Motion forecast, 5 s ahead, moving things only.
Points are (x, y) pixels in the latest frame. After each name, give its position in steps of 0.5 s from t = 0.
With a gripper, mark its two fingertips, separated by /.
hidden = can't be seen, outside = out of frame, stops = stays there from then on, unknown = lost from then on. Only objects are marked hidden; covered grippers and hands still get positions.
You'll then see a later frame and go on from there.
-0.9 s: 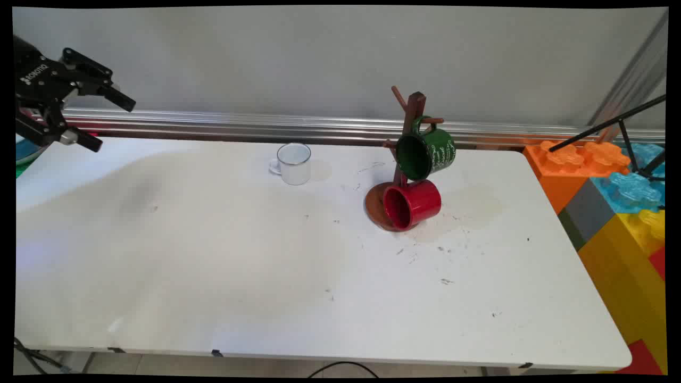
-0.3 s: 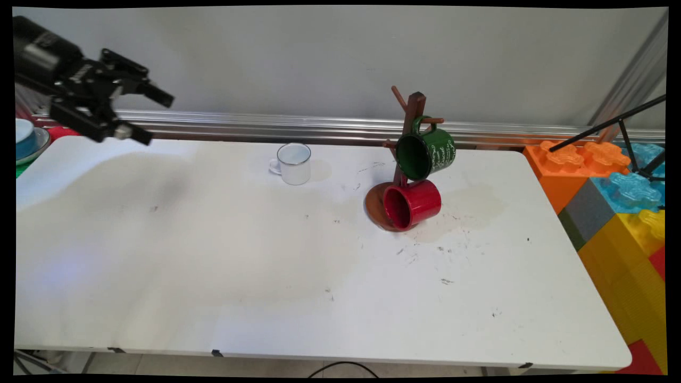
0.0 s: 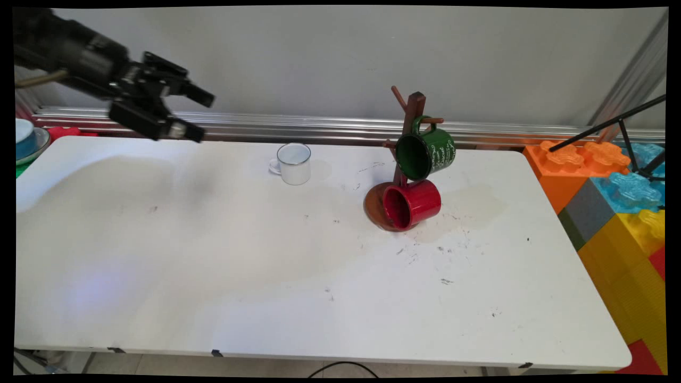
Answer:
green mug with white lettering: (426, 152) (426, 152) (426, 152) (426, 152) (426, 152) (426, 152) (426, 151) (429, 149) (433, 147) (436, 151) (439, 160)
robot gripper: (212, 102)/(202, 136) (271, 118)/(280, 145) (336, 130)/(356, 156) (365, 137)/(388, 162) (394, 145)/(420, 168) (417, 152)/(445, 175) (425, 155)/(449, 175) (432, 155)/(440, 160) (437, 153)/(445, 158) (439, 159)/(447, 164) (441, 170)/(448, 176)

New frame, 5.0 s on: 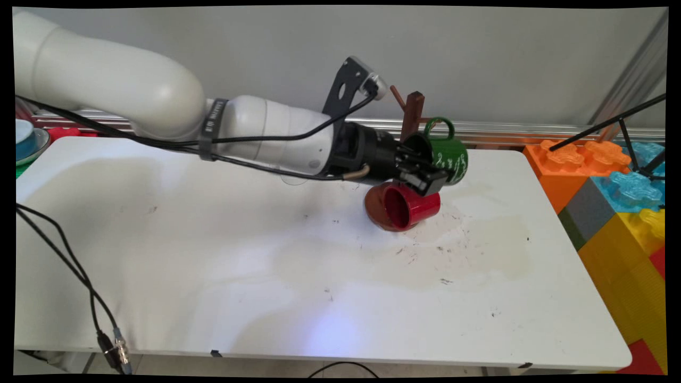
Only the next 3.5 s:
green mug with white lettering: (439, 160) (404, 161) (368, 163) (336, 167) (314, 177) (296, 187) (299, 196) (301, 205)
robot gripper: (441, 170)/(448, 176) (403, 173)/(408, 178) (365, 176)/(369, 181) (332, 180)/(335, 186) (309, 189)/(311, 194) (291, 198)/(291, 203) (291, 207)/(290, 212) (291, 215)/(289, 221)

